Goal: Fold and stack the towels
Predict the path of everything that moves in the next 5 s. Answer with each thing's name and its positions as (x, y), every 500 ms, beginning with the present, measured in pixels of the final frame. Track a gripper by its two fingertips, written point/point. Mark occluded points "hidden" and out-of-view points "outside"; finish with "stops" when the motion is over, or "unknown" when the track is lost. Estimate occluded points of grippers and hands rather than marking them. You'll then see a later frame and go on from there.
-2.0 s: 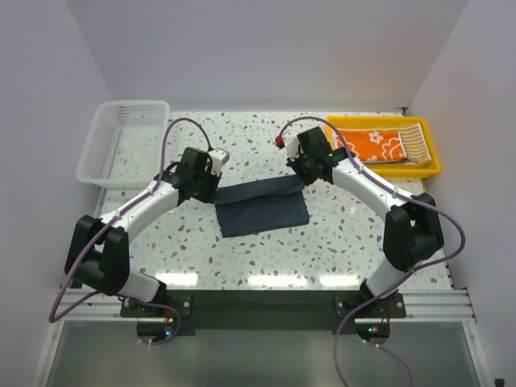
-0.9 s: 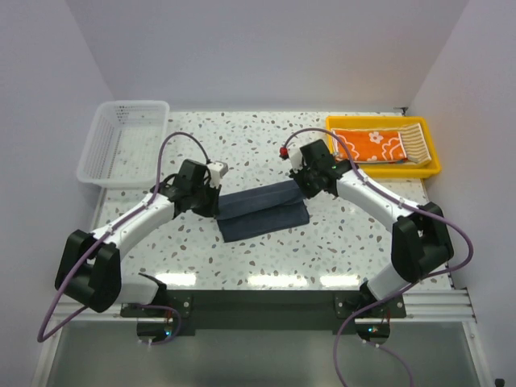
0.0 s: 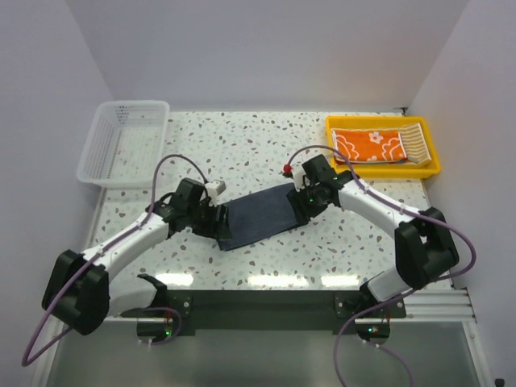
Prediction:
robot's left gripper: (216, 233)/(232, 236) (231, 219)/(240, 220) (225, 244)/(233, 244) (222, 229)/(232, 229) (214, 212)/(231, 214) (256, 193)/(280, 204) (291, 218)/(307, 229) (291, 222)/(303, 230) (290, 227)/(290, 227) (294, 221)/(294, 221) (296, 221)/(296, 222)
robot's right gripper: (297, 220)/(306, 214) (289, 209)/(296, 207) (298, 217)/(305, 215) (285, 189)/(287, 189) (300, 189)/(302, 189) (328, 199)/(354, 204) (337, 206)/(363, 214) (331, 212)/(357, 221) (318, 204)/(340, 216) (303, 204)/(317, 222) (281, 202)/(292, 217)

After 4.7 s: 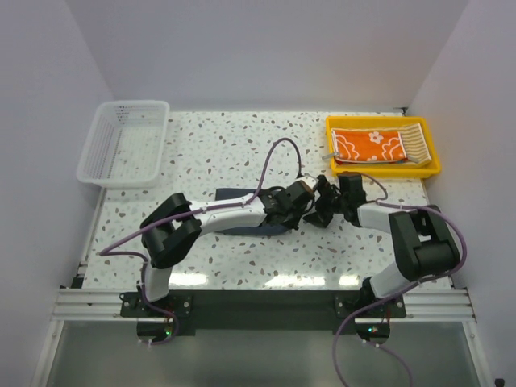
dark blue towel: (259, 212) (261, 213) (276, 200) (316, 151) (336, 135) (344, 132) (353, 128) (359, 133) (366, 139) (369, 141) (371, 142)
robot's left gripper: (294, 221)/(294, 222) (296, 221)/(302, 224) (267, 206)/(292, 215) (179, 177)/(207, 174) (174, 186)/(202, 183) (174, 188)/(202, 186) (176, 189)/(203, 187) stops
robot's right gripper: (291, 199)/(303, 217) (286, 212)/(289, 215) (300, 192)/(301, 192) (328, 131)/(329, 131) (349, 113)/(349, 113) (367, 113)/(368, 113) (376, 109)/(377, 109) (387, 121)/(388, 121) (397, 129)/(398, 129) (393, 135)/(403, 133) (408, 135)/(435, 138)

